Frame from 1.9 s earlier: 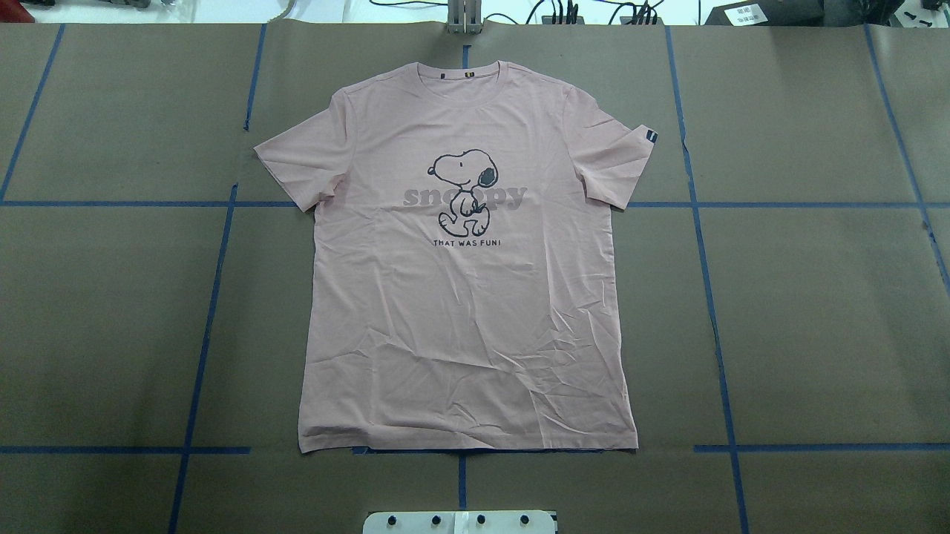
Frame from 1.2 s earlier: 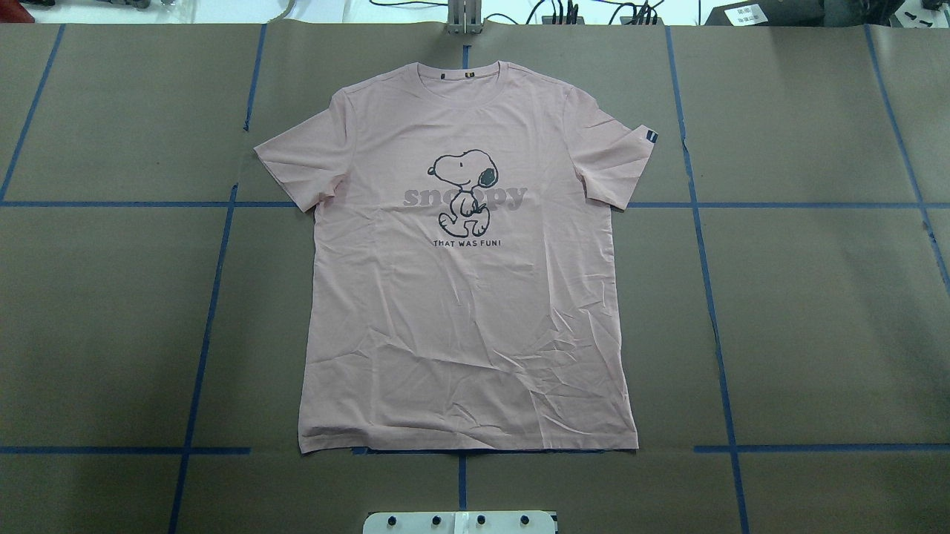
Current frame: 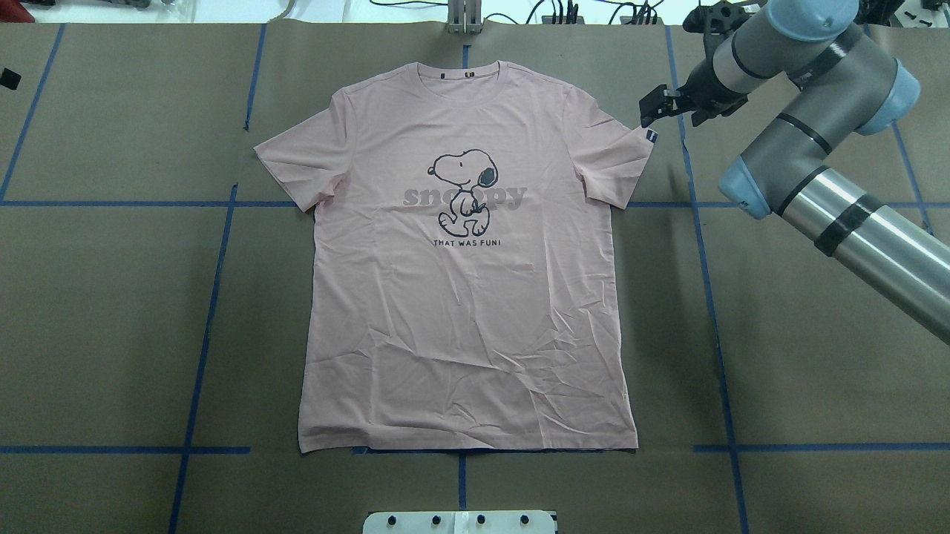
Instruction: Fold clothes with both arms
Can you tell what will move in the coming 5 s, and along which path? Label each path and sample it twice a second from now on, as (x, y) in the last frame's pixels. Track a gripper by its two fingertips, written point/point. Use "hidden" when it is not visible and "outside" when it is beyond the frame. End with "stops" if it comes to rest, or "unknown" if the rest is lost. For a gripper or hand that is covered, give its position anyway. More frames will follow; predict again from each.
robot's left gripper: outside/(14, 85) outside/(26, 76) outside/(26, 75) outside/(26, 74) outside/(26, 74) outside/(26, 75) outside/(26, 76) outside/(25, 78) outside/(25, 79) outside/(28, 80) (44, 84)/(96, 90)
robot's right gripper: (644, 125)/(691, 123) (636, 131)/(680, 129) (626, 132)/(669, 129) (625, 135)/(666, 132) (633, 137)/(652, 136) (635, 133)/(637, 133) (606, 122)/(608, 122) (571, 117)/(572, 117) (524, 115)/(526, 115) (499, 123)/(528, 118) (477, 115)/(528, 115)

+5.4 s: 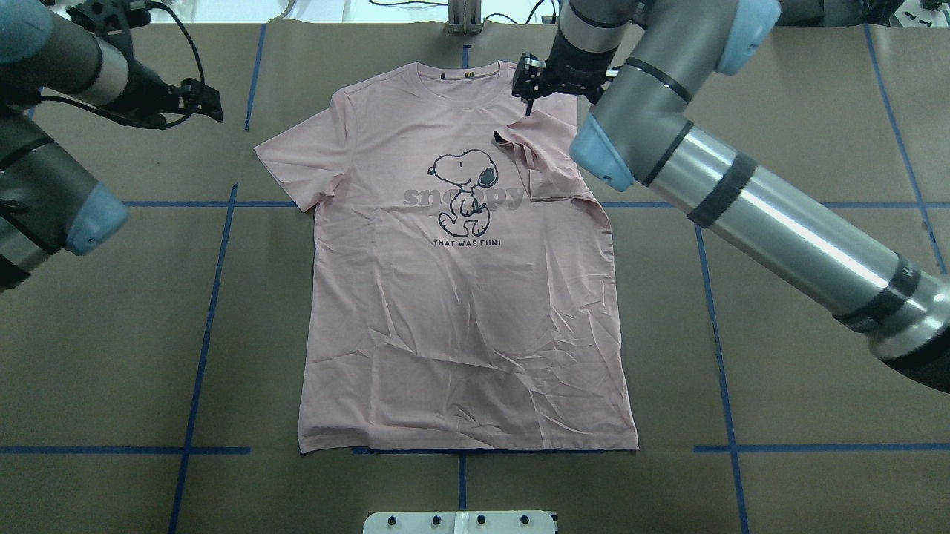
robot's left gripper: (162, 121)/(215, 115) (223, 134)/(272, 127) (238, 150)/(285, 145) (241, 153)/(285, 148) (251, 152)/(280, 149) (270, 148)/(275, 147) (306, 129)/(307, 128) (396, 133)/(397, 133) (401, 139)/(421, 131) (376, 162)/(425, 145) (311, 225)/(368, 214)
robot's right gripper: (529, 114)/(586, 120) (620, 133)/(676, 133) (629, 139)/(686, 138) (629, 140)/(685, 139) (628, 139)/(685, 139) (628, 140)/(684, 140) (629, 141)/(685, 141) (630, 142)/(686, 142) (630, 144)/(686, 143) (635, 182)/(692, 184) (615, 310)/(673, 319)

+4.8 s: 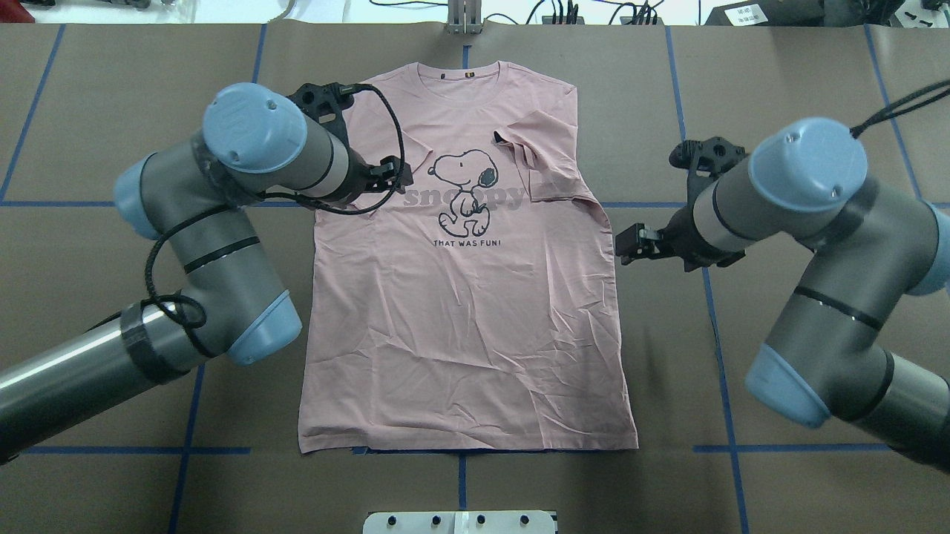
robot's left gripper: (342, 204)/(395, 190) (274, 250)/(333, 242) (271, 254)/(330, 246) (271, 254)/(330, 246) (271, 255)/(331, 247) (279, 265)/(338, 258) (296, 332)/(353, 316) (294, 423)/(349, 396) (290, 446)/(345, 418) (283, 449)/(337, 422) (289, 448)/(334, 425)
robot's right gripper: (623, 265)/(681, 271) (603, 393)/(661, 405) (604, 421)/(662, 432) (606, 425)/(659, 435) (620, 435)/(638, 438) (626, 432)/(627, 433) (623, 428)/(624, 428) stops

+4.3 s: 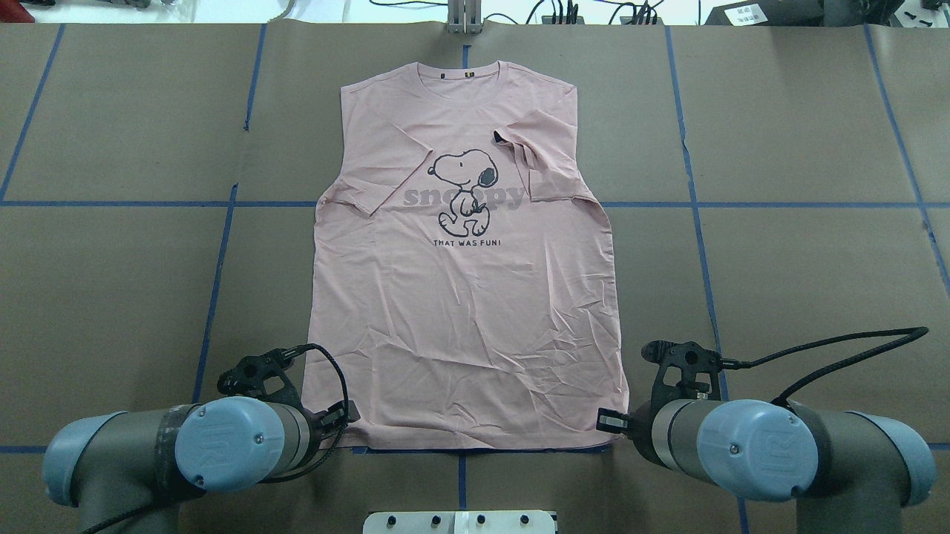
pink Snoopy T-shirt: (465, 263) (465, 263) (465, 263) (465, 263) (465, 263) (465, 265) (467, 294) (468, 326) (465, 338) (461, 303) (456, 267)
robot's left gripper: (285, 448)/(339, 421) (285, 449)/(336, 423) (292, 446)/(332, 426) (297, 446)/(334, 428) (311, 439)/(326, 432) (317, 433)/(318, 432) (307, 455)/(308, 455) outside (293, 423)/(294, 422) (284, 309)/(285, 308) (291, 235)/(292, 234)
robot's right gripper: (621, 423)/(622, 423) (624, 423)/(625, 423) (625, 423)/(626, 423) (625, 423)/(627, 423) (627, 423)/(627, 423) (631, 422)/(632, 423) (655, 456)/(656, 457) (667, 511)/(668, 511) (631, 389)/(632, 390) (602, 249)/(603, 249) (595, 181)/(596, 182)

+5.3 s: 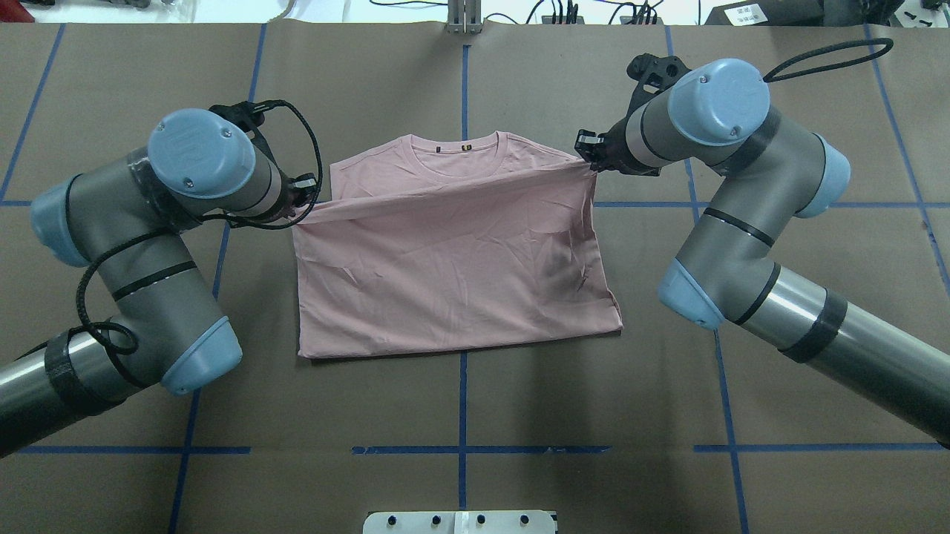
robot's left gripper: (288, 211)/(289, 211) (294, 195)/(295, 195) (302, 182)/(303, 181) (303, 176)/(304, 175) (303, 177)/(309, 174) (285, 184)/(328, 165) (291, 180)/(342, 157) (302, 193)/(353, 168) (308, 199)/(359, 173) stops
robot's right gripper: (595, 166)/(596, 166) (584, 149)/(585, 149) (574, 138)/(574, 138) (569, 133)/(570, 133) (566, 132)/(569, 133) (554, 127)/(598, 139) (581, 210)/(635, 224) (577, 288)/(630, 297) (581, 296)/(627, 303) (598, 295)/(606, 296) (608, 296)/(609, 297)

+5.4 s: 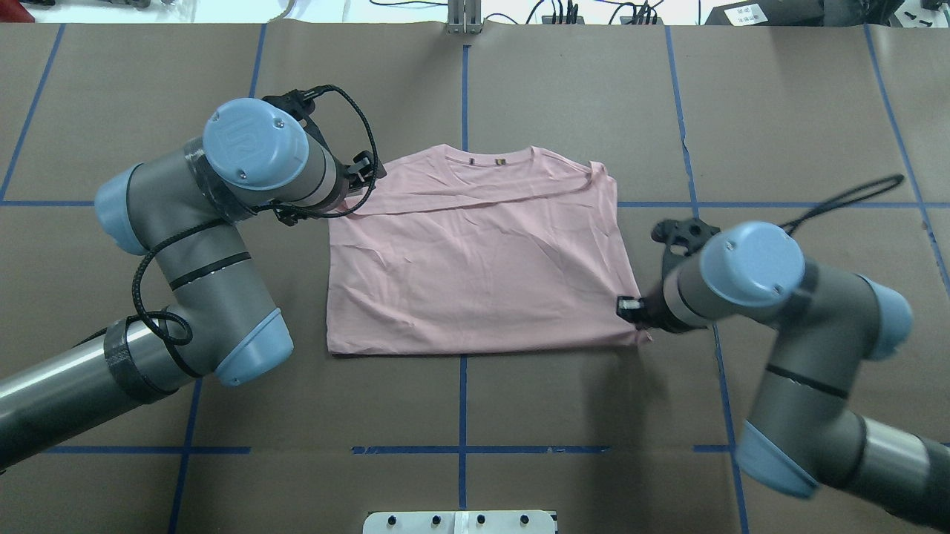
pink Snoopy T-shirt: (481, 255) (548, 327) (558, 350) (558, 350) (558, 350) (558, 350) (558, 350) (544, 339) (523, 321) (502, 300) (485, 261)
robot's left gripper: (320, 213)/(371, 186) (330, 227)/(380, 200) (346, 255)/(398, 228) (363, 352)/(413, 319) (357, 378)/(403, 344) (359, 384)/(402, 352) (376, 372)/(390, 360) (379, 347)/(381, 346) (355, 266)/(356, 265) (368, 181)/(369, 180) (393, 120)/(394, 119)
robot's right gripper: (651, 341)/(652, 341) (688, 459)/(689, 459) (657, 489)/(689, 496) (607, 424)/(669, 442) (596, 405)/(657, 426) (596, 403)/(658, 423) (597, 399)/(658, 420) (598, 392)/(659, 414) (600, 368)/(660, 392) (602, 342)/(660, 367) (597, 328)/(654, 353)

